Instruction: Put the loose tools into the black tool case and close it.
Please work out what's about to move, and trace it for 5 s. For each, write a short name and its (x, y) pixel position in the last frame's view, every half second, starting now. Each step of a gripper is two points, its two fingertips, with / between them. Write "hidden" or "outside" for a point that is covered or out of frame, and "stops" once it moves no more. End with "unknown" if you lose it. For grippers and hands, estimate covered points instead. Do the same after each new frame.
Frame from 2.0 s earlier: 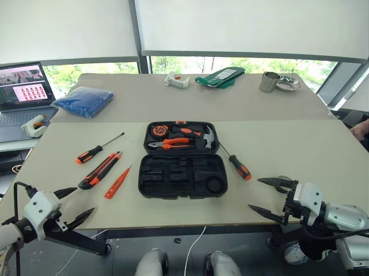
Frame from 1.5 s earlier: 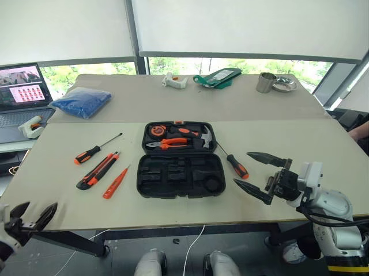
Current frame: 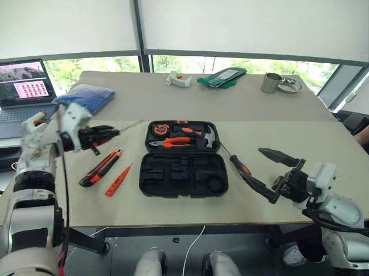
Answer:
black and orange flathead screwdriver: (114, 132) (129, 162) (129, 162) (129, 162) (129, 162) (129, 162) (134, 160) (134, 142) (167, 152) (172, 159) (172, 160)
left gripper: (114, 127)/(120, 132) (164, 147)/(171, 154) (111, 150)/(122, 166) (110, 153)/(125, 165) (118, 158)/(134, 167) (122, 165)/(139, 171) (128, 164)/(134, 167) (127, 145)/(133, 151) (157, 149)/(159, 158) (163, 154)/(163, 160) (167, 152)/(168, 158)
right gripper: (258, 149)/(239, 172) (250, 148)/(237, 172) (250, 154)/(238, 180) (244, 155)/(232, 181) (240, 155)/(229, 181) (242, 154)/(230, 179) (242, 152)/(230, 178) (249, 144)/(235, 169) (243, 141)/(232, 170) (239, 145)/(229, 173) (238, 150)/(229, 177)

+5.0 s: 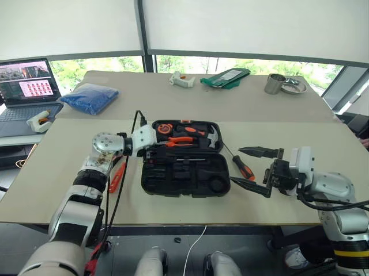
black and orange Phillips screwdriver: (236, 163) (236, 163) (236, 163) (236, 163) (236, 163) (238, 160) (246, 137) (190, 164) stops
left gripper: (167, 152)/(168, 158) (172, 154)/(175, 158) (167, 141)/(170, 154) (158, 147)/(164, 171) (161, 149)/(166, 176) (163, 151)/(168, 179) (150, 154)/(158, 179) (130, 161)/(141, 183) (131, 159)/(143, 182) (132, 157)/(144, 180) (132, 156)/(145, 179)
right gripper: (238, 150)/(229, 177) (239, 149)/(229, 175) (275, 163)/(257, 182) (288, 176)/(268, 188) (264, 170)/(249, 180) (248, 162)/(239, 168) (258, 142)/(249, 149) (203, 157)/(204, 168) (203, 153)/(204, 166) (203, 149)/(203, 163) (196, 147)/(197, 158)

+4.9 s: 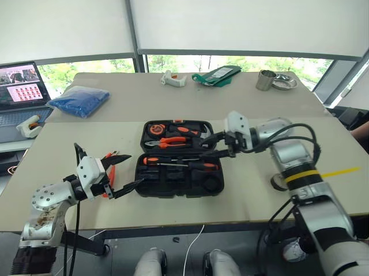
orange voltage tester pen: (111, 180) (111, 180) (111, 180) (111, 180) (111, 180) (111, 180) (113, 177) (120, 167) (155, 165) (165, 170) (167, 170)
left gripper: (132, 156)/(145, 179) (133, 156)/(146, 179) (124, 161)/(137, 182) (85, 170)/(104, 186) (85, 178)/(107, 187) (93, 184)/(119, 186) (106, 179)/(118, 179) (117, 168)/(125, 170) (150, 162)/(154, 170) (161, 164)/(162, 174) (163, 165)/(164, 175)
right gripper: (199, 143)/(199, 155) (185, 161)/(187, 165) (185, 160)/(187, 167) (205, 148)/(204, 169) (214, 151)/(213, 180) (219, 149)/(217, 182) (218, 145)/(214, 177) (223, 143)/(219, 175) (230, 146)/(225, 175) (235, 153)/(229, 178) (238, 155)/(231, 180)

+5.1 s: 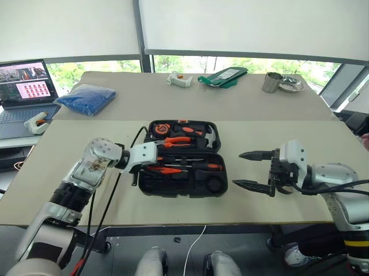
orange and black utility knife: hidden hidden hidden hidden (97, 168) (97, 168) (97, 168) (97, 168) (117, 167) (142, 166) (172, 175)
left gripper: (164, 165)/(164, 175) (166, 165)/(167, 175) (165, 162)/(166, 168) (165, 165)/(167, 168) (166, 165)/(169, 169) (162, 158)/(164, 162) (40, 181)/(66, 193) (42, 187)/(70, 188) (88, 169)/(107, 175) (128, 163)/(139, 175) (168, 168)/(169, 185)
right gripper: (238, 156)/(232, 181) (238, 156)/(232, 181) (235, 155)/(228, 181) (232, 155)/(226, 181) (230, 155)/(224, 180) (227, 146)/(219, 172) (228, 145)/(221, 176) (229, 140)/(221, 170) (230, 142)/(223, 172) (232, 144)/(226, 175) (235, 150)/(231, 181)

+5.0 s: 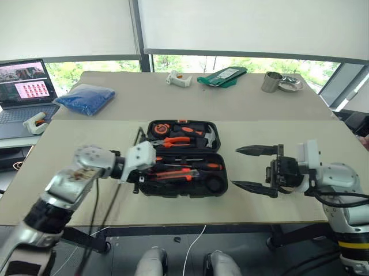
black and orange Phillips screwdriver: (193, 166) (196, 167) (198, 167) stops
orange voltage tester pen: (165, 171) (168, 172) (170, 173) (172, 173) (172, 173) (172, 173) (172, 173) (172, 173) (172, 173) (169, 174) (169, 174)
orange and black utility knife: (172, 175) (175, 179) (178, 183) (180, 186) (180, 186) (182, 186) (181, 187) (180, 187) stops
left gripper: (168, 168)/(169, 185) (171, 171)/(173, 187) (175, 175)/(177, 189) (182, 177)/(186, 190) (172, 180)/(177, 188) (174, 184)/(179, 189) (177, 181)/(180, 185) (179, 179)/(180, 183) (174, 176)/(177, 184) (152, 171)/(156, 198) (171, 172)/(175, 204)
right gripper: (235, 150)/(231, 181) (236, 155)/(232, 186) (238, 160)/(233, 190) (238, 162)/(234, 193) (239, 165)/(233, 194) (240, 167)/(234, 196) (239, 167)/(233, 196) (246, 167)/(238, 194) (284, 179)/(266, 198) (332, 203)/(304, 213) (300, 177)/(284, 195)

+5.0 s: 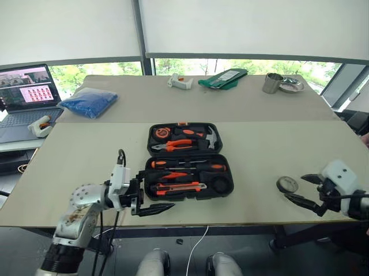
black and orange flathead screwdriver: (174, 163) (174, 163) (174, 163) (174, 163) (174, 163) (174, 163) (171, 163) (181, 169) (190, 175) stops
black and orange Phillips screwdriver: (201, 167) (201, 167) (201, 167) (201, 167) (201, 167) (201, 167) (195, 167) (206, 175) (216, 183) (213, 181) (213, 181)
orange voltage tester pen: (169, 174) (169, 174) (169, 174) (169, 174) (169, 174) (169, 174) (165, 175) (175, 182) (183, 188) stops
orange and black utility knife: (178, 188) (178, 188) (178, 188) (178, 188) (178, 188) (178, 188) (175, 189) (184, 197) (193, 204) (190, 203) (190, 203)
black tape roll: (286, 185) (286, 185) (246, 178) (216, 179) (218, 181) (219, 183) (216, 183) (227, 194) (238, 204) (236, 201) (236, 201)
black tool case: (186, 162) (186, 162) (186, 162) (186, 162) (186, 162) (186, 162) (183, 162) (194, 169) (203, 175) (200, 174) (200, 174)
left gripper: (171, 172)/(175, 204) (179, 171)/(184, 202) (172, 170)/(178, 201) (164, 168)/(169, 196) (145, 160)/(153, 180) (126, 156)/(133, 163) (145, 159)/(145, 162) (155, 162)/(155, 166) (164, 165)/(164, 170) (142, 146)/(157, 153) (163, 147)/(167, 151)
right gripper: (300, 177)/(284, 195) (284, 183)/(274, 195) (245, 177)/(237, 187) (218, 176)/(210, 185) (229, 162)/(221, 175) (241, 150)/(233, 162) (216, 151)/(213, 155) (228, 159)/(225, 163) (239, 166)/(236, 170) (237, 147)/(234, 151) (233, 150)/(229, 154)

